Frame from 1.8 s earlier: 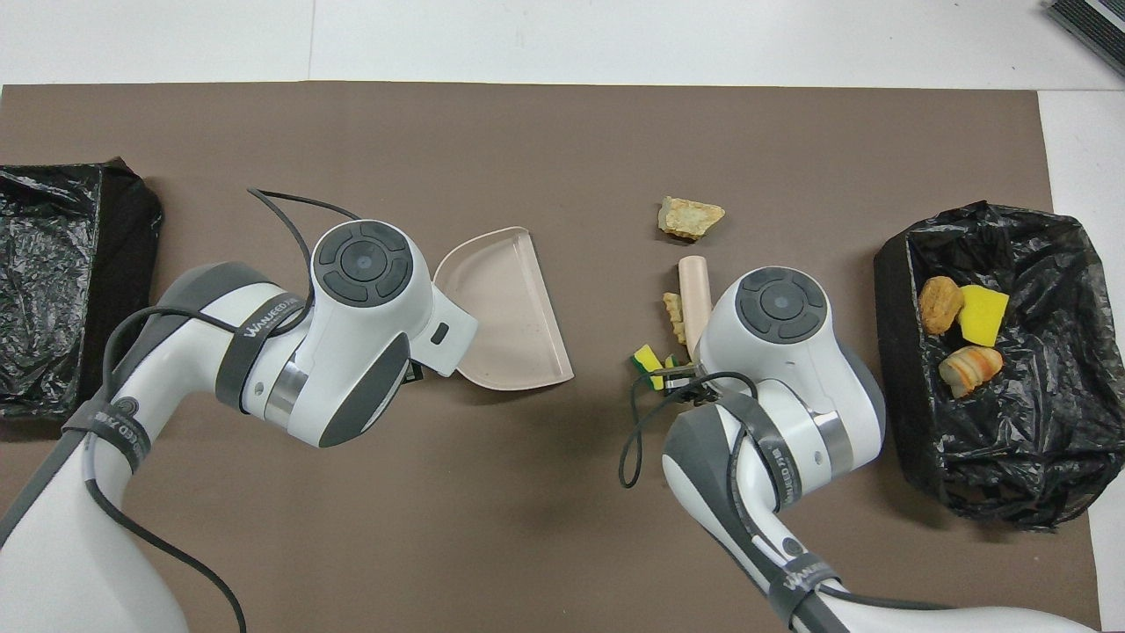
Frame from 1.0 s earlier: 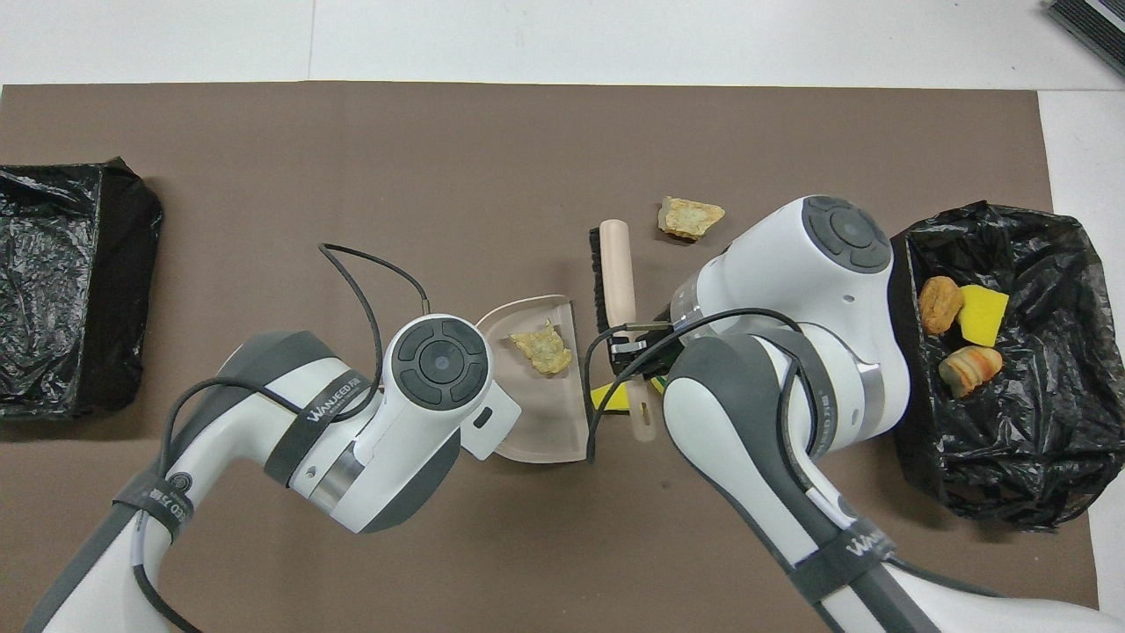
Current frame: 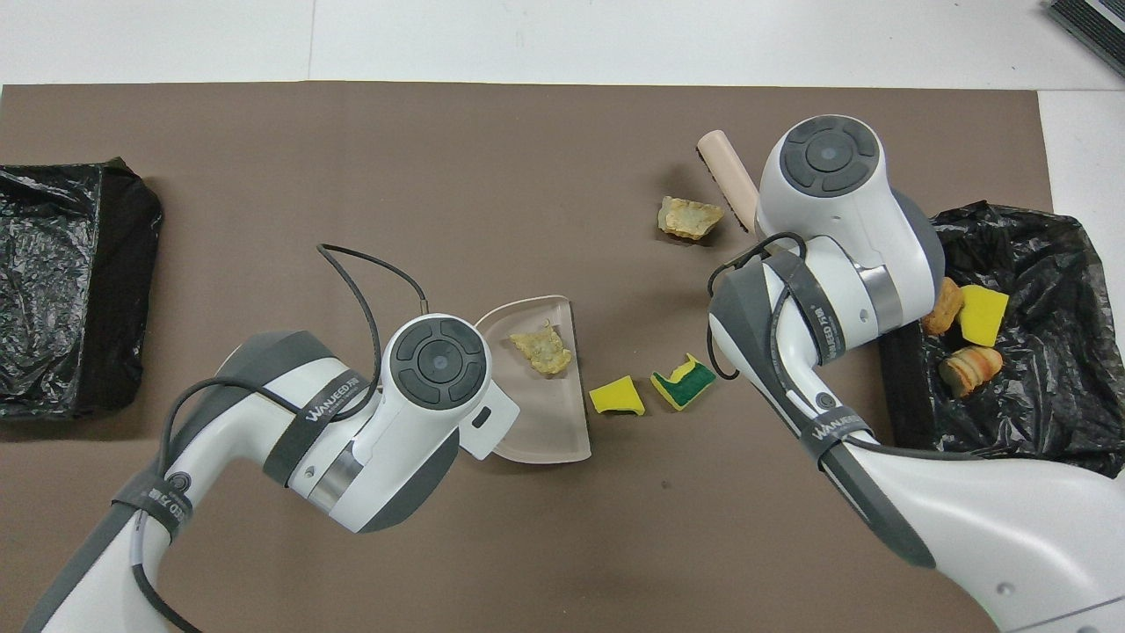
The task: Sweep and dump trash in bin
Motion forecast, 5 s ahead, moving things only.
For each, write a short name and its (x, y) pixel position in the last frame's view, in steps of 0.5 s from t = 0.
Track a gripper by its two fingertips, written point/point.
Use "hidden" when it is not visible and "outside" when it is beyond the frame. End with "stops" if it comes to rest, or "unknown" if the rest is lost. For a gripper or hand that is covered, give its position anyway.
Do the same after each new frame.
beige dustpan: (513, 383) (509, 383) (495, 371) (486, 359) (485, 359) (484, 359) (483, 359) (482, 360) (484, 368) (483, 380) (473, 374)
beige hand brush: (758, 220) (706, 265) (656, 309) (755, 317) (776, 353) (734, 407) (663, 417) (602, 419) (597, 391) (615, 357) (665, 338)
bread piece: (541, 348) (539, 348) (523, 334) (509, 322) (511, 322) (512, 322) (511, 322) (510, 323) (510, 333) (509, 346) (498, 334)
bread piece: (691, 218) (647, 249) (600, 289) (590, 299) (591, 299) (591, 299) (591, 299) (590, 299) (582, 296) stops
yellow sponge piece: (615, 397) (615, 397) (615, 397) (615, 397) (615, 397) (615, 397) (596, 405) (568, 417) (514, 419) (476, 425) (476, 417)
green and yellow sponge piece: (682, 382) hidden hidden (682, 382) (682, 382) (682, 382) (633, 388) (588, 399) (548, 418) (520, 437) (522, 423)
robot's left gripper: (428, 403)/(426, 379) (425, 403)/(423, 380) (409, 394)/(405, 372) (405, 393)/(399, 371) (406, 388)/(401, 366) (405, 387)/(400, 365) (404, 387)/(399, 365) (402, 386)/(397, 364) (400, 387)/(397, 364) (395, 403)/(393, 380) (394, 403)/(389, 381)
robot's right gripper: (787, 244)/(771, 253) (734, 297)/(720, 308) (678, 359)/(663, 370) (796, 350)/(778, 358) (791, 425)/(773, 427) (744, 461)/(725, 462) (644, 467)/(626, 465) (553, 467)/(536, 462) (527, 452)/(508, 448) (636, 411)/(617, 411) (670, 375)/(652, 377)

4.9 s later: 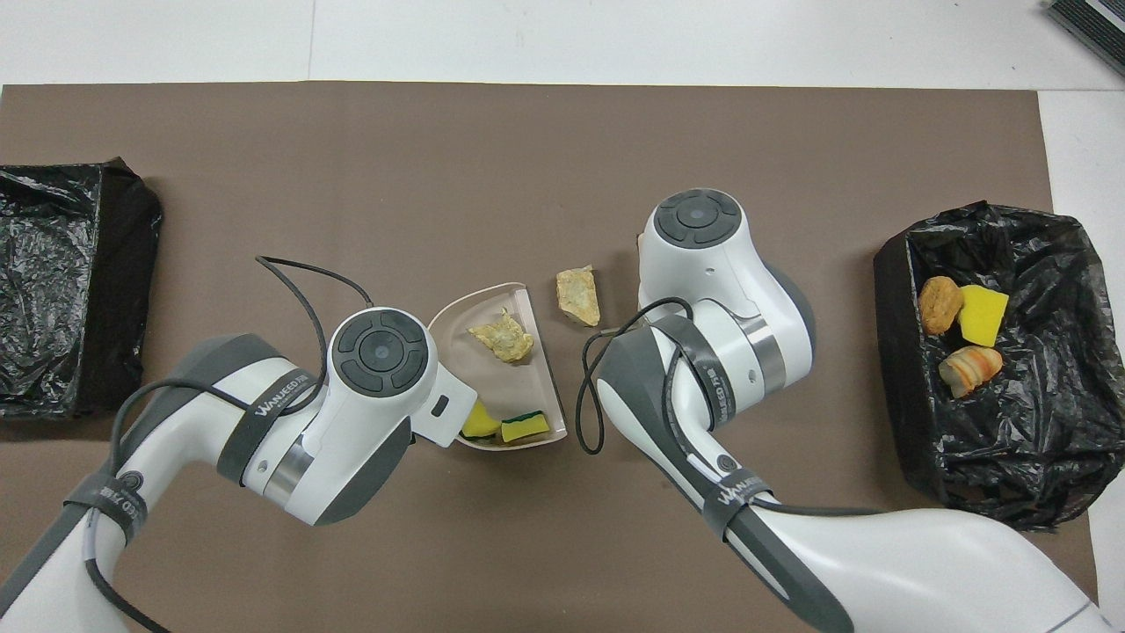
beige dustpan: (476, 376) (459, 361) (447, 350) (440, 345) (347, 323) (230, 309) (111, 304) (11, 302) hidden hidden hidden
beige hand brush: (677, 334) (608, 356) (535, 390) (588, 358) (640, 377) (628, 421) (558, 482) (510, 531) (508, 547) stops
bread piece: (501, 336) (486, 322) (455, 318) (450, 313) (365, 288) (252, 270) (140, 260) hidden hidden (35, 236) (54, 236)
bread piece: (577, 294) (566, 297) (481, 360) (473, 358) (388, 338) (273, 325) (157, 320) (9, 328) hidden (49, 294) (49, 294)
yellow sponge piece: (478, 420) (468, 403) (451, 388) (427, 376) (333, 353) (214, 342) (96, 339) hidden hidden (5, 281) (3, 267)
green and yellow sponge piece: (524, 426) (512, 410) (493, 403) (474, 401) (382, 384) (267, 375) (152, 373) (9, 379) hidden hidden (11, 327)
robot's left gripper: (395, 405)/(389, 383) (379, 394)/(371, 372) (376, 386)/(370, 365) (359, 369)/(356, 346) (275, 339)/(274, 315) (103, 322)/(101, 296) outside outside outside outside outside
robot's right gripper: (677, 376)/(659, 379) (623, 403)/(607, 409) (575, 425)/(560, 436) (625, 400)/(609, 410) (668, 429)/(649, 435) (650, 481)/(631, 485) (549, 580)/(529, 582) (525, 606)/(505, 607) (529, 607)/(492, 610) (565, 559)/(490, 559) (715, 449)/(634, 448)

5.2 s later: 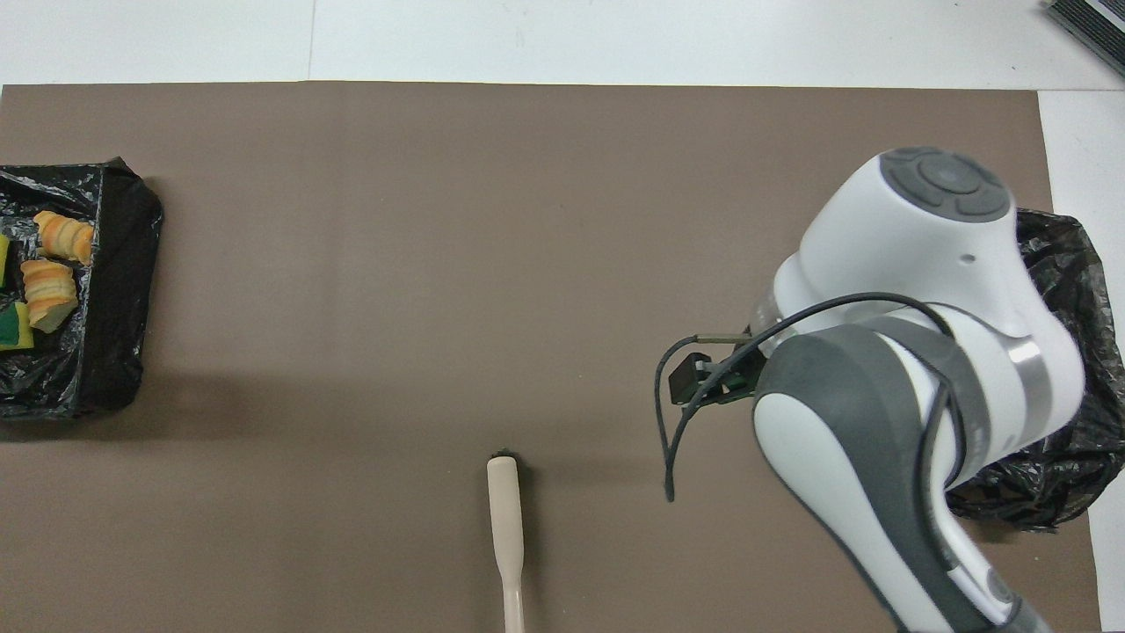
beige dustpan: hidden (35, 264) (272, 235) (378, 227) (477, 231) (498, 232) (511, 233) stops
robot's left gripper: outside outside (224, 302)/(203, 286) (407, 300)/(383, 297) (495, 301)/(472, 303) (518, 298)/(496, 301) (522, 299)/(496, 299) (503, 292)/(434, 294) (324, 330)/(243, 321) (196, 345)/(104, 332) (118, 312)/(17, 294)
robot's right gripper: (775, 407)/(696, 406) (905, 340)/(822, 350) (1006, 306)/(918, 308) (1107, 291)/(1015, 294) outside/(1026, 313) (1123, 308)/(1022, 306) (1069, 287)/(971, 292) (1069, 288)/(971, 292) (1076, 288)/(978, 292) (1108, 291)/(1009, 290) (1109, 292)/(1010, 291)

